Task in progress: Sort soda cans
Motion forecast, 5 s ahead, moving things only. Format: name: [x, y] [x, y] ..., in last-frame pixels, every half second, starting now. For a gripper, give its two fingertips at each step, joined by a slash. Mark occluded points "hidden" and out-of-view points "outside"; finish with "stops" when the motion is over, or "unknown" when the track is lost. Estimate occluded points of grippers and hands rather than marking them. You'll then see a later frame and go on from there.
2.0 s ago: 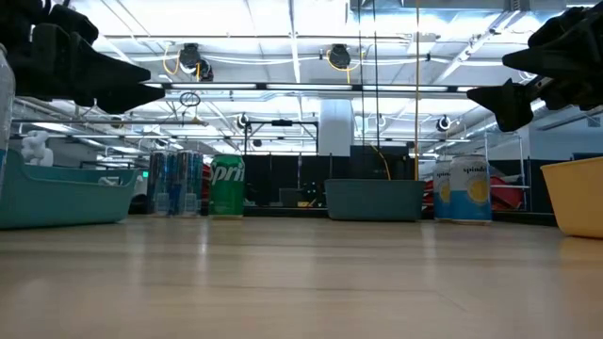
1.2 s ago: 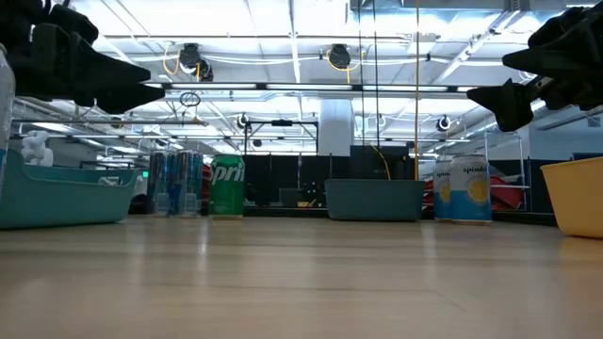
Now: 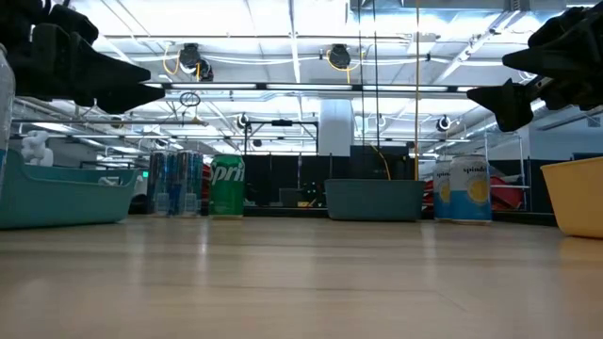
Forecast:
yellow plastic basket: [584, 197] [584, 197] [584, 197] [584, 197] [583, 197] [581, 197] [580, 197] [579, 197] [578, 197] [578, 197] [541, 179]
robot's right gripper: [499, 63]/[466, 96] [499, 63]/[466, 96] [499, 63]/[466, 96] [498, 47]/[466, 86] [487, 5]/[463, 52] [423, 63]/[437, 92] [363, 90]/[386, 113] [379, 85]/[409, 98] [464, 118]/[517, 120] [544, 180]/outside [551, 199]/[554, 199]

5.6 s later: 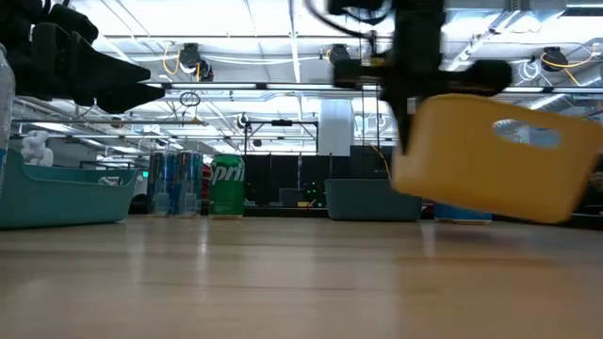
yellow plastic basket: [497, 158] [356, 183] [370, 188] [377, 192] stops
robot's right gripper: [403, 158]/[403, 158] [289, 181]/[289, 181] [313, 191]/[313, 191] [302, 190]/[310, 190] [296, 161]/[315, 164] [309, 111]/[321, 116] [317, 109]/[324, 114] [333, 126]/[333, 128] [347, 139]/[349, 145] [360, 155]/[362, 158] [376, 183]/[374, 187]

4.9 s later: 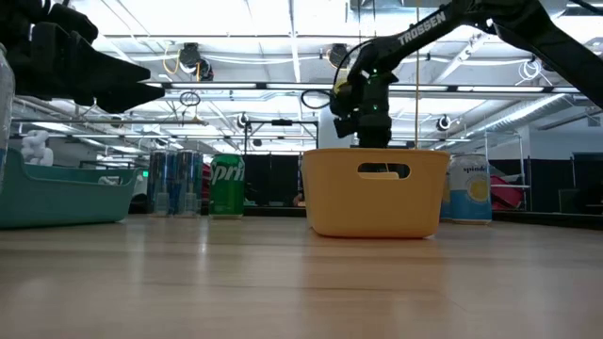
yellow plastic basket: [375, 192] [375, 192] [375, 192] [375, 192] [375, 192] [375, 192] [367, 192] [335, 191] [327, 191] stops
dark grey-blue plastic basket: hidden hidden hidden [385, 112] [456, 101] [508, 163] [499, 189] [469, 193] [474, 193] stops
robot's right gripper: [374, 176]/[373, 181] [375, 196]/[374, 198] [369, 179]/[369, 179] [358, 86]/[358, 86] [410, 88]/[410, 88] [433, 156]/[433, 156] [413, 185]/[413, 185] [377, 190]/[377, 190] [393, 190]/[393, 190] [387, 189]/[396, 190] [377, 154]/[387, 157]

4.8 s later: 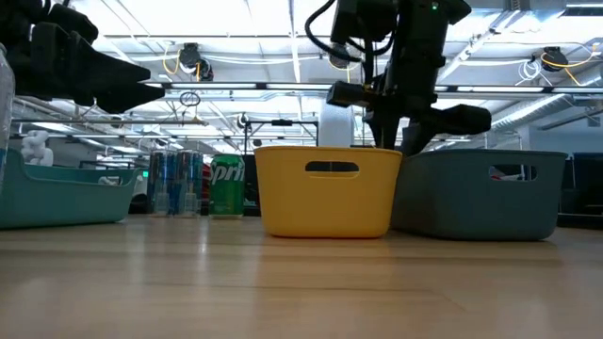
teal plastic basket: [57, 192] [57, 192] [57, 192] [57, 192] [57, 192] [57, 192] [58, 191] [64, 185] [96, 173] [95, 171] [115, 174]
robot's left gripper: [165, 92]/[148, 75] [165, 92]/[148, 75] [164, 100]/[151, 62] [150, 104]/[157, 66] [99, 142]/[134, 122] [67, 182]/[110, 172] [64, 212]/[94, 209] [105, 207]/[106, 207] [169, 186]/[170, 185] [175, 182]/[176, 182] [217, 205]/[217, 205]
robot's right gripper: [384, 179]/[395, 181] [381, 102]/[391, 107] [477, 65]/[486, 70] [555, 60]/[563, 63] [601, 42]/outside outside outside outside outside outside outside

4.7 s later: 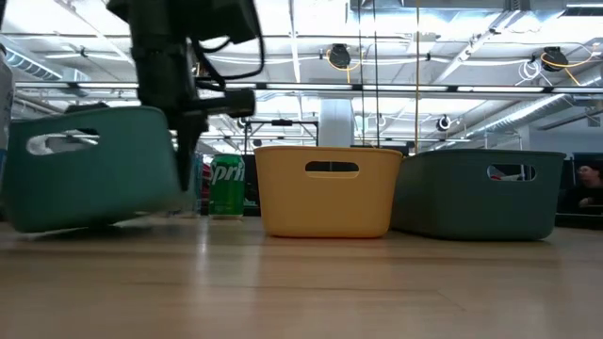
teal plastic basket: [95, 170] [128, 176] [150, 179] [155, 182] stops
robot's left gripper: [186, 193]/[187, 193] [221, 202]/[222, 202] [235, 199]/[236, 199] [226, 200]/[236, 200] [232, 189]/[250, 187] [197, 132]/[215, 134] [217, 92]/[229, 89] [273, 83]/[279, 82] [244, 67]/[245, 64] [180, 27]/[177, 16] [177, 22]/[175, 11]
robot's right gripper: outside outside outside outside outside outside outside outside outside outside/[519, 7] [467, 37]/[482, 45]

